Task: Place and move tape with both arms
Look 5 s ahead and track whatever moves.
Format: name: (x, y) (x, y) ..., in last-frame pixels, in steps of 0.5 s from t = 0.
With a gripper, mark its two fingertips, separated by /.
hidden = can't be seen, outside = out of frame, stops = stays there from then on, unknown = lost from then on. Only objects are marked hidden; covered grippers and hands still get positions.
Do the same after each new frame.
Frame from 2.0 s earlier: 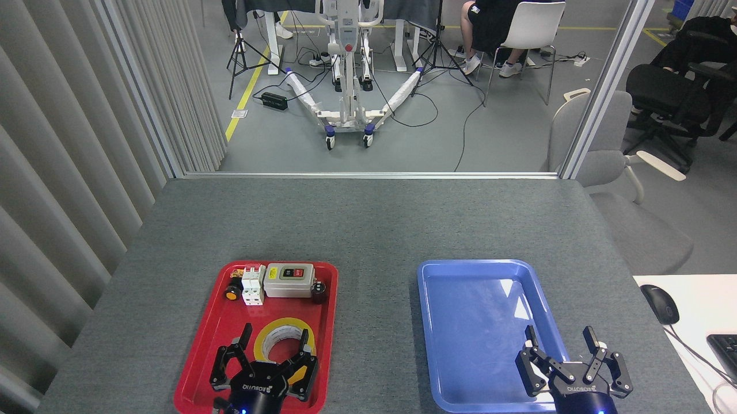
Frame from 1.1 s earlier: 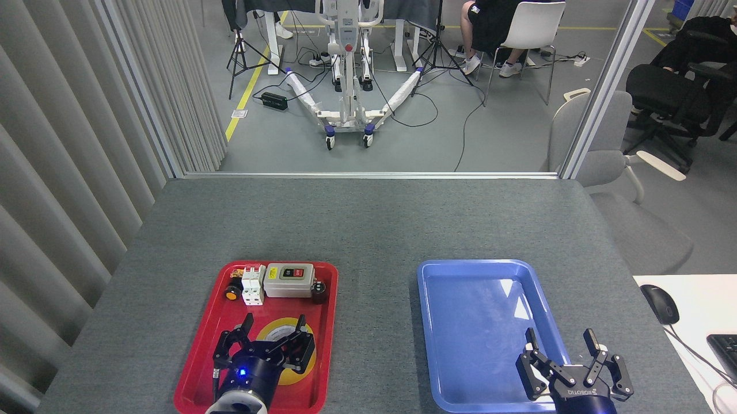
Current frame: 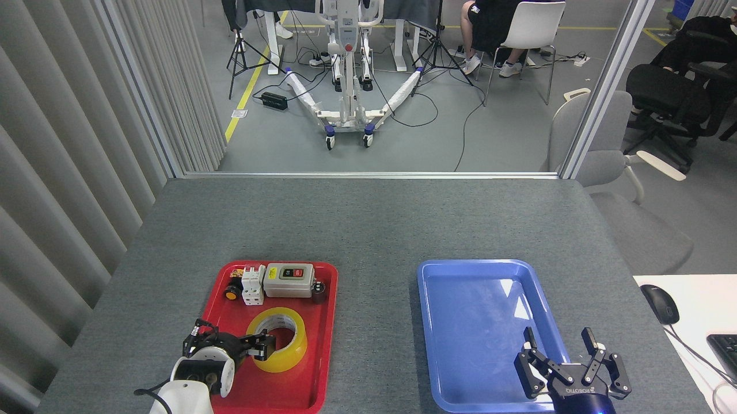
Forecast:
yellow tape roll: (276, 339) (269, 340) (258, 361) (262, 357) (278, 341) (319, 321) (376, 369) (419, 359) (409, 344) stops
robot's left gripper: (217, 330)/(262, 331) (219, 340)/(264, 341) (223, 351)/(268, 352) (243, 349)/(251, 349) (254, 344)/(254, 344) (307, 308)/(307, 308) (395, 382)/(395, 382) (418, 364)/(418, 364) (408, 351)/(408, 351) stops
robot's right gripper: (582, 328)/(529, 328) (580, 327)/(527, 327) (579, 327)/(525, 327) (579, 327)/(525, 327) (579, 328)/(526, 329) (578, 330)/(525, 331) (577, 325)/(524, 328) (534, 312)/(501, 343) (475, 303)/(458, 341) (440, 301)/(425, 340) (399, 306)/(386, 337)

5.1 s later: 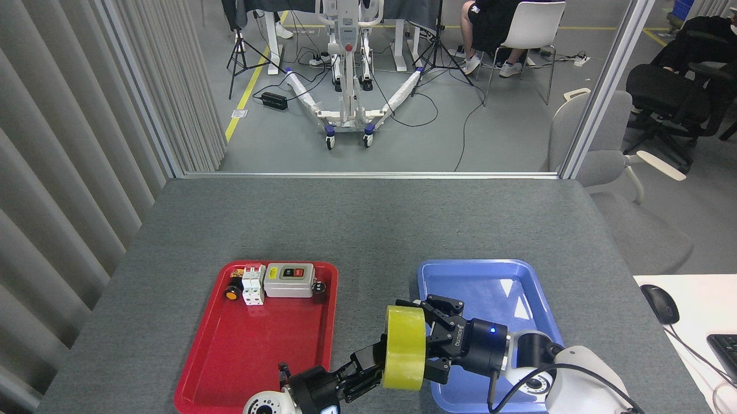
yellow tape roll: (404, 347) (393, 353) (386, 353) (376, 351) (370, 348) (361, 347) (389, 321) (447, 296) (483, 311) (496, 312) (492, 312)
robot's left gripper: (406, 353)/(406, 353) (397, 357)/(397, 357) (391, 358)/(391, 358) (369, 367)/(378, 347) (364, 365)/(371, 348) (329, 348)/(334, 333) (249, 306)/(278, 300) (234, 317)/(285, 314) (234, 312)/(285, 308) (228, 310)/(277, 309) (221, 310)/(270, 309)
robot's right gripper: (394, 307)/(382, 337) (389, 313)/(380, 337) (388, 311)/(380, 332) (384, 315)/(378, 330) (382, 318)/(378, 328) (373, 322)/(371, 326) (386, 303)/(385, 305) (486, 273)/(485, 273) (514, 313)/(514, 313) (522, 320)/(519, 319) (518, 319)/(511, 317)

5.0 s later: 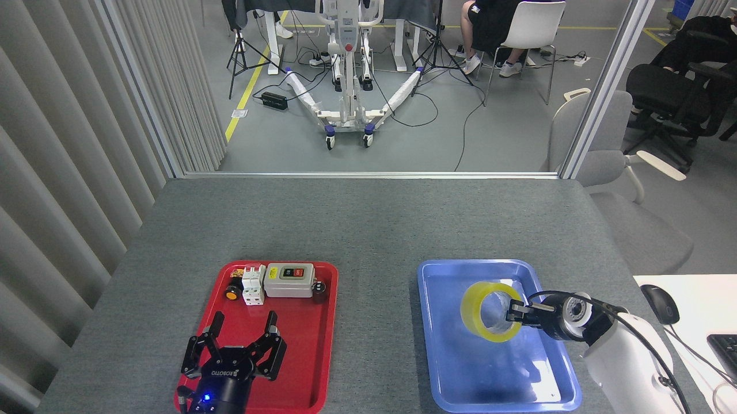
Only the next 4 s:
robot's left gripper: (221, 310)/(270, 309) (210, 312)/(260, 311) (205, 315)/(255, 315) (205, 310)/(254, 310) (205, 313)/(255, 312) (205, 314)/(254, 314) (200, 315)/(249, 313) (197, 315)/(247, 313) (191, 317)/(241, 314)
robot's right gripper: (518, 319)/(511, 317) (521, 318)/(509, 314) (524, 318)/(506, 312) (522, 310)/(502, 304) (547, 260)/(504, 262) (554, 280)/(503, 289) (559, 316)/(510, 320) (563, 325)/(515, 326) (567, 325)/(518, 325)

